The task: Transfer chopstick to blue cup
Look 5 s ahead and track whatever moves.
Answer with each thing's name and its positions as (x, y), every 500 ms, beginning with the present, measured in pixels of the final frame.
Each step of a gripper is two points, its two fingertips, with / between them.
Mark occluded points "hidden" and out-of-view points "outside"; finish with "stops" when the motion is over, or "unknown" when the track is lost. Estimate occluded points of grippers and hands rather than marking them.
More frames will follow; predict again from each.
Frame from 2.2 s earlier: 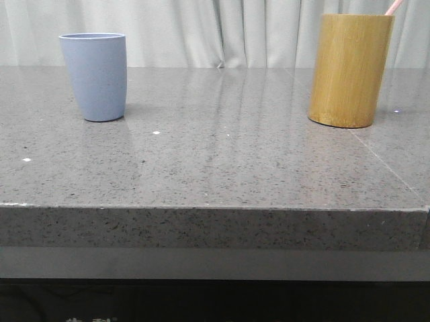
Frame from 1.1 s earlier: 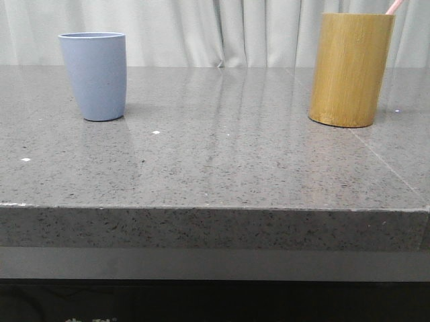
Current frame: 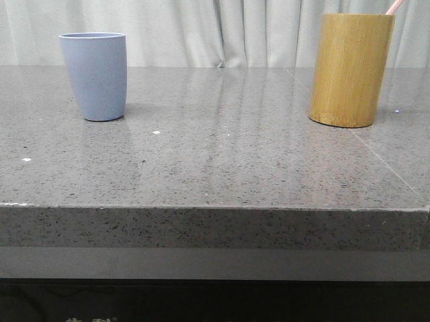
blue cup: (96, 76) (96, 76) (96, 76) (97, 73) (100, 65) (102, 56) (149, 60) (222, 72) (220, 80) stops
black gripper: outside outside outside (17, 8)/(67, 7) (39, 18)/(73, 17) (61, 29)/(78, 27) (115, 40)/(127, 38) (189, 51)/(201, 48) (188, 61)/(200, 58) outside outside

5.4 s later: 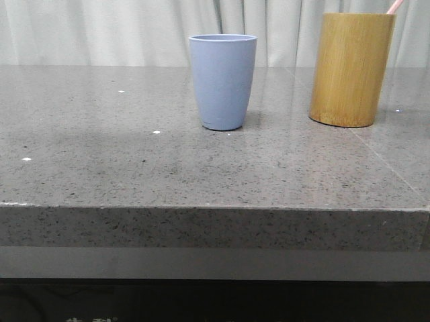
pink chopstick: (380, 26) (378, 26) (373, 22) (369, 19) (216, 9) (233, 24) (244, 34) stops

